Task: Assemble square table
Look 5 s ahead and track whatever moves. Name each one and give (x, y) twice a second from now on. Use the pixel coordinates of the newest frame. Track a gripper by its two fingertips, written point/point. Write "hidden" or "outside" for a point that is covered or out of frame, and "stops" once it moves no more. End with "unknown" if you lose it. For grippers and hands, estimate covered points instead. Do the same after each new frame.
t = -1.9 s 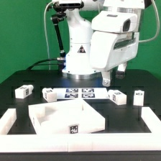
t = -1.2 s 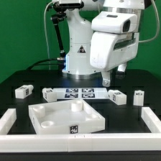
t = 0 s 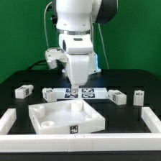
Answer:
white square tabletop: (66, 118) (66, 118) (66, 118) (68, 118) (72, 119) (78, 121) (94, 122) (104, 123) (113, 123) (119, 123) (119, 123)
gripper: (73, 93)/(69, 84) (63, 99)/(54, 89) (60, 113)/(52, 102) (55, 111)/(51, 106) (53, 109)/(52, 108) (61, 110)/(60, 109) (86, 111)/(86, 109) (99, 113)/(98, 110) (100, 112)/(100, 110) (110, 113)/(109, 110) (111, 117)/(109, 104)

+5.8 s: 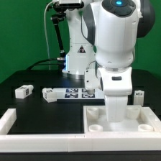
white table leg with tags: (139, 98) (139, 98) (139, 98) (139, 98) (139, 98) (139, 98) (139, 98) (139, 98) (140, 98) (142, 98) (139, 89)
gripper: (111, 118)/(108, 102) (112, 101)/(116, 87) (115, 99)/(127, 88) (129, 95)/(150, 92) (130, 95)/(152, 93) (130, 92)/(151, 91) (130, 93)/(152, 93) (135, 94)/(156, 94) (134, 97)/(155, 97) (140, 97)/(149, 97) (140, 97)/(149, 97)

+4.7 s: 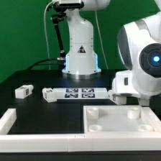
white table leg with tags: (143, 98) (137, 84) (136, 77) (135, 62) (134, 68) (139, 68) (144, 75) (149, 84) (148, 96) (147, 104) (147, 108)
gripper: (140, 97)/(149, 97) (137, 90)/(147, 90) (133, 76)/(143, 76) (130, 63)/(141, 61) (131, 60)/(142, 58) (133, 60)/(146, 58) (139, 69)/(151, 67) (145, 76)/(157, 74) (138, 89)/(150, 87) (139, 97)/(152, 96) (140, 103)/(152, 101)

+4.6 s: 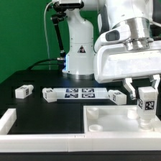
white table leg with tags: (147, 106) (147, 108) (147, 110) (147, 112) (147, 112) (147, 112) (147, 112) (147, 112) (146, 112) stops
gripper: (139, 98)/(151, 96) (140, 104)/(152, 102) (140, 105)/(152, 103) (137, 105)/(155, 103) (132, 106)/(159, 103) (129, 101)/(157, 98) (134, 106)/outside (135, 108)/(159, 103) (140, 106)/(154, 105) (137, 105)/(148, 107) (140, 103)/(147, 107)

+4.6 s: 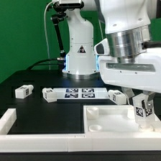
white table leg with tags: (144, 112) (145, 112) (146, 112) (147, 112) (147, 111) (147, 110) (150, 112) (150, 113) (150, 113) (149, 113) (145, 112)
gripper: (136, 105)/(146, 108) (142, 103)/(149, 107) (136, 101)/(160, 107) (133, 104)/outside (141, 104)/(158, 105) (143, 103)/(155, 105) (145, 103)/(149, 108) (148, 104)/(151, 110) (143, 101)/outside (134, 106)/outside (137, 109)/(155, 112)

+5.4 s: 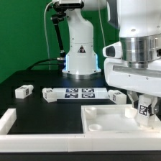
gripper: (140, 109)/(151, 112) (142, 111)/(144, 115) (143, 108)/(148, 116) (139, 106)/(159, 114) (135, 108)/outside (143, 109)/(155, 111) (144, 109)/(148, 114) (146, 107)/(152, 116) (137, 107)/(160, 114) (135, 110)/outside (142, 109)/(153, 113)

